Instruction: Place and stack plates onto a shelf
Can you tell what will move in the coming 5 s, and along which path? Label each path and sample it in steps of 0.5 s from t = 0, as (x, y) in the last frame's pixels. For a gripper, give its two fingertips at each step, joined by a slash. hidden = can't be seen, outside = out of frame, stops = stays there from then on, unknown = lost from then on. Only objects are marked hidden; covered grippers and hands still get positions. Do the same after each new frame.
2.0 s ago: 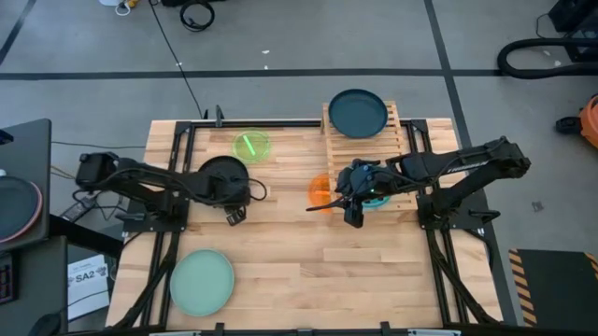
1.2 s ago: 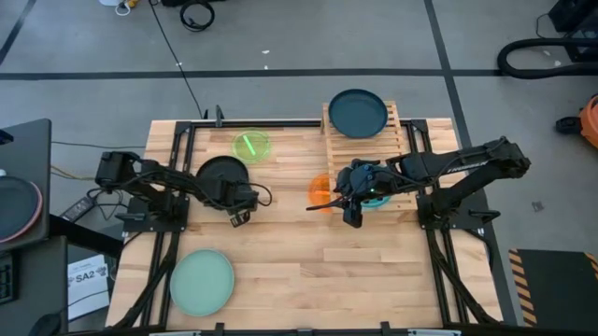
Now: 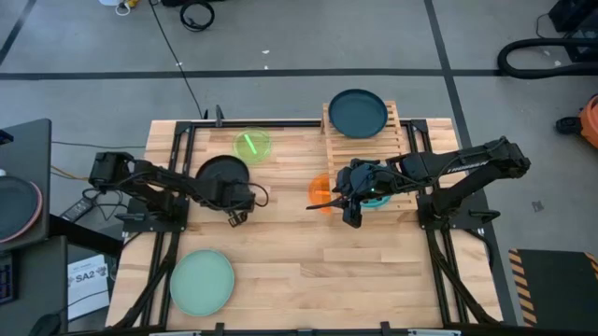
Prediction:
black plate: (222, 180) (240, 186) (258, 192) (269, 188) (271, 170) (272, 159) (271, 155) (269, 154) (268, 155) (268, 157) (272, 143)
robot's left gripper: (234, 201)/(235, 202) (240, 213)/(240, 214) (256, 223)/(256, 225) (263, 214)/(263, 216) (264, 197)/(264, 199) (264, 185)/(264, 187) (264, 183)/(264, 184) stops
robot's right gripper: (331, 205)/(333, 192) (327, 202)/(330, 190) (318, 189)/(322, 177) (313, 163)/(319, 155) (316, 133)/(324, 129) (307, 136)/(313, 133) (293, 153)/(300, 150) (291, 152)/(295, 150) (291, 151)/(294, 150) (292, 149)/(293, 149) (296, 137)/(297, 137)

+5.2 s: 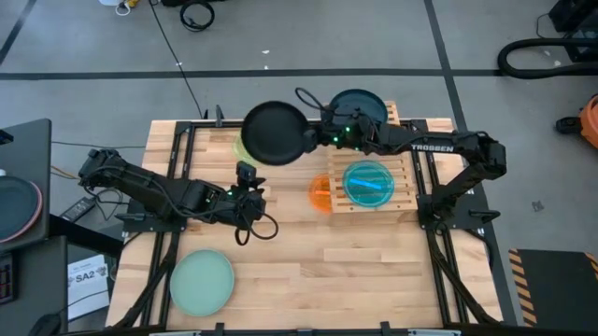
black plate: (275, 133) (290, 105) (326, 90) (350, 88) (355, 102) (359, 107) stops
robot's right gripper: (299, 127)/(300, 127) (313, 103)/(314, 103) (352, 87)/(353, 87) (375, 94)/(376, 95) (378, 104)/(379, 104) (380, 109)/(381, 109) stops

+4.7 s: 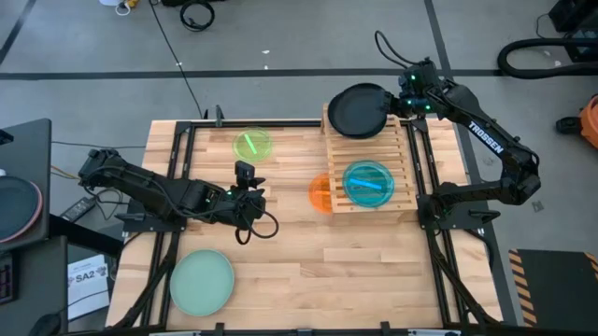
robot's left gripper: (265, 179)/(264, 189) (265, 179)/(264, 189) (265, 179)/(264, 189) (266, 186)/(265, 197) (266, 208)/(263, 219) (247, 228)/(243, 239) (223, 245)/(219, 255) (210, 240)/(206, 250) (209, 243)/(207, 248) (212, 247)/(211, 248) (217, 251)/(217, 252)
robot's right gripper: (377, 108)/(385, 110) (378, 107)/(388, 108) (383, 104)/(394, 103) (383, 105)/(394, 103) (383, 105)/(394, 103) (383, 106)/(395, 105) (385, 110)/(396, 108) (385, 110)/(396, 108) (385, 110)/(396, 108) (382, 111)/(393, 109) (355, 124)/(364, 118)

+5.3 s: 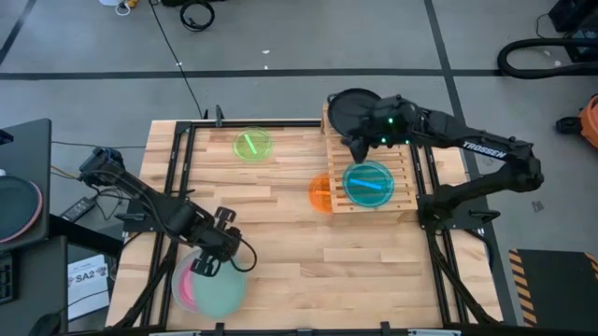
pale green plate: (218, 284) (245, 239) (267, 189) (272, 165) (273, 159) (275, 156) (279, 150) (283, 144) (297, 110) (314, 69) (287, 72)
robot's left gripper: (228, 247)/(227, 248) (245, 217)/(245, 218) (250, 164)/(251, 165) (250, 143)/(251, 144) (251, 142)/(251, 143) (251, 142)/(251, 143) (250, 142)/(251, 143) (250, 142)/(255, 148) stops
robot's right gripper: (340, 141)/(347, 133) (331, 164)/(336, 153) (331, 169)/(335, 157) (306, 165)/(311, 151) (292, 153)/(300, 140) (292, 149)/(296, 142) (294, 141)/(295, 140) (297, 136)/(298, 135) (314, 107)/(315, 107) (336, 64)/(337, 64) (308, 56)/(309, 56)

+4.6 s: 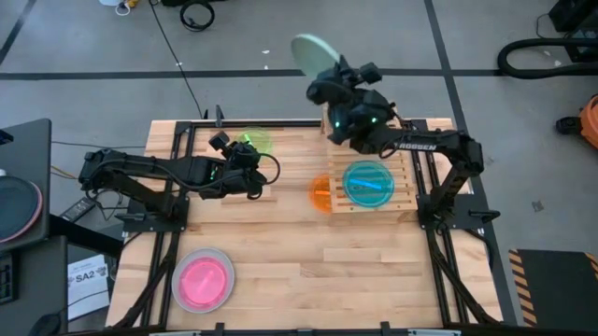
pale green plate: (318, 61) (279, 75) (326, 81) (347, 92) (357, 99) (360, 105) (360, 106) (358, 110) stops
robot's left gripper: (249, 142)/(255, 149) (249, 142)/(255, 149) (249, 142)/(256, 149) (253, 148)/(259, 156) (253, 148)/(259, 156) (253, 148)/(259, 156) (253, 148)/(259, 156) (253, 148)/(259, 156) (253, 148)/(259, 156) (253, 148)/(259, 156) (263, 159)/(266, 168)
robot's right gripper: (340, 56)/(341, 56) (308, 57)/(308, 56) (349, 63)/(349, 62) (370, 79)/(371, 79) (377, 86)/(377, 86) (378, 88)/(379, 87) (378, 88)/(379, 87) (378, 95)/(379, 94) (377, 96)/(380, 95) (376, 97)/(382, 94) (378, 98)/(387, 93)

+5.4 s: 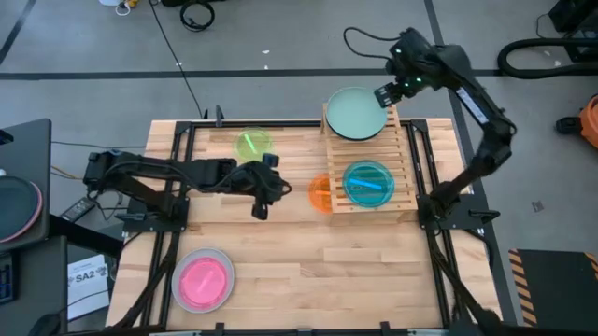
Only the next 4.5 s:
translucent orange plate: (330, 192) (330, 192) (330, 192) (330, 192) (330, 192) (316, 191) (301, 189) (287, 188) (278, 190) (272, 189)
robot's left gripper: (289, 183)/(287, 192) (304, 188)/(301, 196) (309, 193)/(306, 201) (315, 199)/(311, 206) (316, 199)/(314, 204) (315, 202)/(315, 202) (307, 201)/(307, 201) (282, 207)/(282, 207) (266, 212)/(266, 212) (262, 212)/(262, 212)
robot's right gripper: (388, 97)/(398, 92) (390, 120)/(398, 115) (389, 139)/(396, 134) (378, 138)/(385, 133) (377, 138)/(384, 133) (377, 138)/(384, 133) (377, 139)/(384, 134) (376, 139)/(383, 134) (346, 138)/(351, 133) (307, 153)/(311, 148)

